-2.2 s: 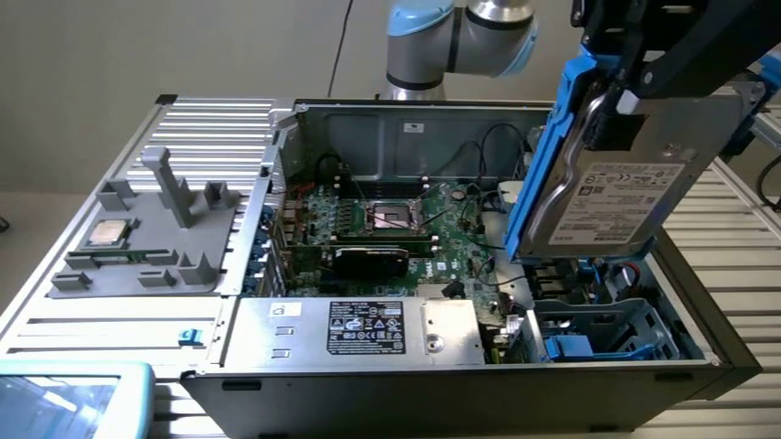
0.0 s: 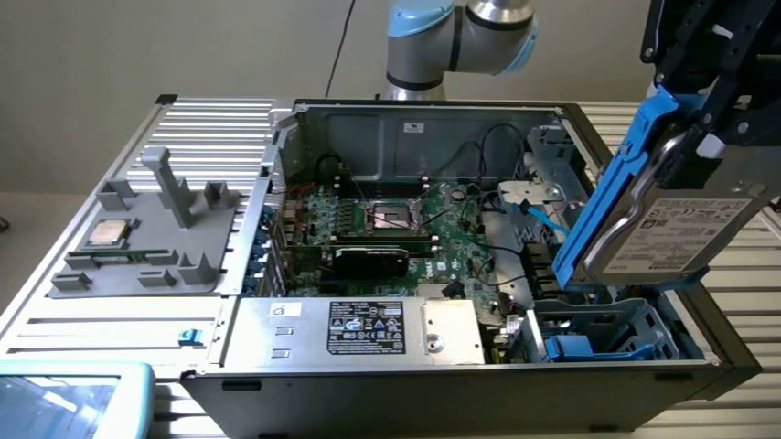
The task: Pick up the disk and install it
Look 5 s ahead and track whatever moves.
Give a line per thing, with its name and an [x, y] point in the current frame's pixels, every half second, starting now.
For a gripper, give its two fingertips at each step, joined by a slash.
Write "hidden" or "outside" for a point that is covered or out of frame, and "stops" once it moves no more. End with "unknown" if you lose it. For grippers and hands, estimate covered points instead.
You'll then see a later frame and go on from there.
hard disk in blue caddy: [675, 193] [674, 200] [673, 208] [671, 216] [671, 217] [671, 217] [671, 217] [666, 223] [660, 231] [653, 239] [647, 247]
gripper: [672, 183]/[646, 154] [671, 198]/[647, 167] [670, 210]/[646, 180] [669, 212]/[645, 182] [669, 212]/[645, 182] [669, 212]/[645, 182] [669, 212]/[645, 182] [667, 215]/[643, 184] [659, 225]/[637, 194] [651, 235]/[630, 204] [644, 245]/[624, 214]

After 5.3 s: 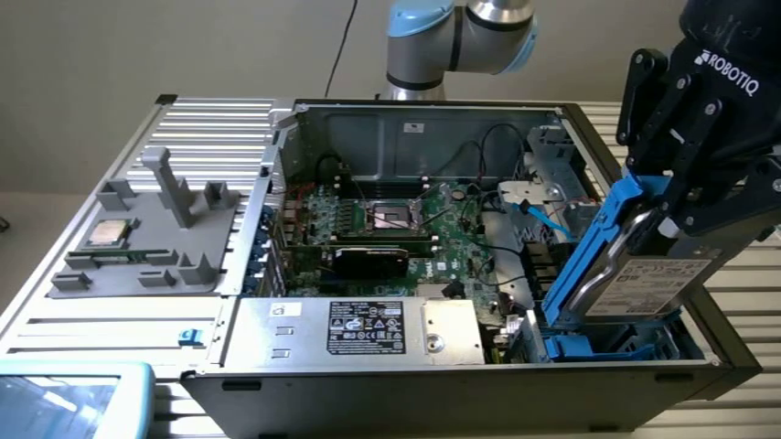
hard disk in blue caddy: [643, 251] [641, 254] [636, 258] [634, 260] [632, 261] [631, 261] [630, 262] [630, 263] [626, 269] [623, 276] [619, 282]
gripper: [640, 250]/[621, 220] [639, 253]/[619, 222] [631, 258]/[613, 228] [629, 261]/[612, 231] [626, 259]/[609, 228] [625, 259]/[608, 229] [624, 260]/[608, 229] [623, 262]/[606, 232] [618, 268]/[602, 238] [612, 275]/[597, 245] [607, 282]/[593, 252]

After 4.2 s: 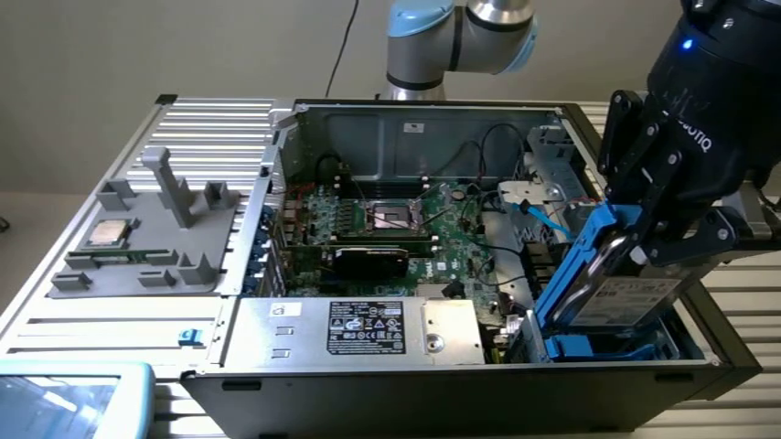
hard disk in blue caddy: [625, 272] [621, 278] [618, 283] [617, 284] [596, 320] [585, 344] stops
gripper: [616, 271]/[600, 241] [610, 278]/[595, 248] [606, 282]/[592, 252] [606, 282]/[592, 253] [612, 290]/[589, 244] [619, 297]/[587, 234] [619, 297]/[587, 234] [619, 297]/[587, 234] [619, 297]/[587, 234] [624, 297]/[592, 234] [626, 296]/[594, 232]

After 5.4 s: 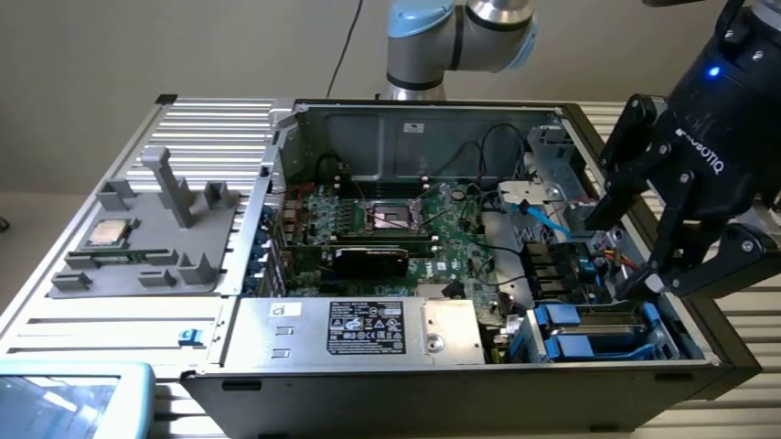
gripper: [630, 294]/[598, 231] [650, 291]/[616, 228] [675, 290]/[639, 227] [698, 291]/[660, 228] [705, 293]/[667, 232] [699, 294]/[662, 233] [695, 296]/[660, 235] [687, 301]/[655, 241] [675, 300]/[650, 250] [668, 301]/[645, 251] [661, 301]/[639, 252]

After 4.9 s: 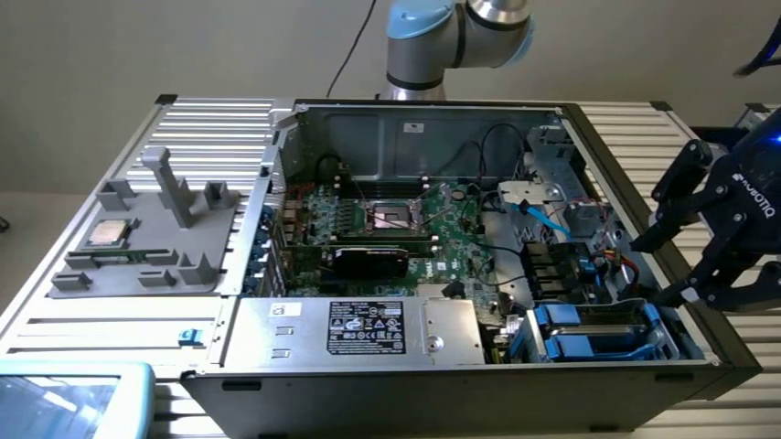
gripper: [662, 301]/[640, 252] [655, 301]/[634, 253] [643, 299]/[624, 251] [640, 298]/[621, 251] [637, 294]/[622, 255] [635, 291]/[622, 258] [634, 290]/[622, 260] [631, 287]/[623, 263] [630, 286]/[622, 263] [628, 282]/[623, 268] [625, 281]/[621, 267]

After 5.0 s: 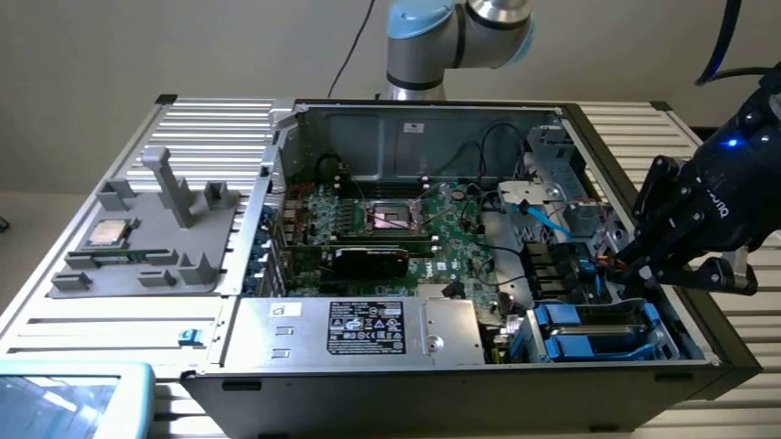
gripper: [625, 281]/[621, 267] [626, 277]/[621, 263] [625, 278]/[620, 264] [625, 285]/[620, 271] [626, 289]/[621, 275] [624, 288]/[619, 274] [620, 281]/[618, 275] [616, 279]/[614, 273] [614, 280]/[612, 274] [619, 289]/[617, 283] [620, 292]/[618, 286]

